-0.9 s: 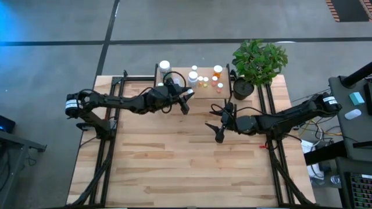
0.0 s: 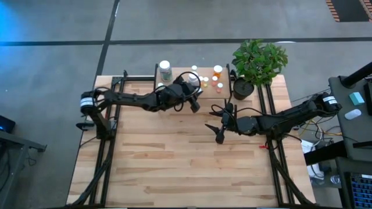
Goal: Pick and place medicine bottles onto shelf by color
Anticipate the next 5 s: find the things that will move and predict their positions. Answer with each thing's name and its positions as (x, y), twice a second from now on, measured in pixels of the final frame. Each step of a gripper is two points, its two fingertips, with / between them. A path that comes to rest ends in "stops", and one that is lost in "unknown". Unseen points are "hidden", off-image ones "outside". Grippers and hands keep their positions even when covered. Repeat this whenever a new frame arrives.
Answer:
robot's left gripper: (199, 87)/(201, 90) (198, 86)/(200, 89) (196, 83)/(200, 88) (196, 83)/(200, 88) (194, 82)/(198, 88) (182, 92)/(183, 100) (156, 104)/(157, 111) (147, 115)/(147, 115) (149, 120)/(149, 120) stops
robot's right gripper: (205, 124)/(209, 114) (205, 124)/(209, 114) (205, 124)/(209, 114) (205, 124)/(209, 114) (205, 124)/(209, 114) (223, 120)/(223, 113) (239, 120)/(239, 120) (236, 123)/(236, 123) (234, 127)/(234, 127) stops

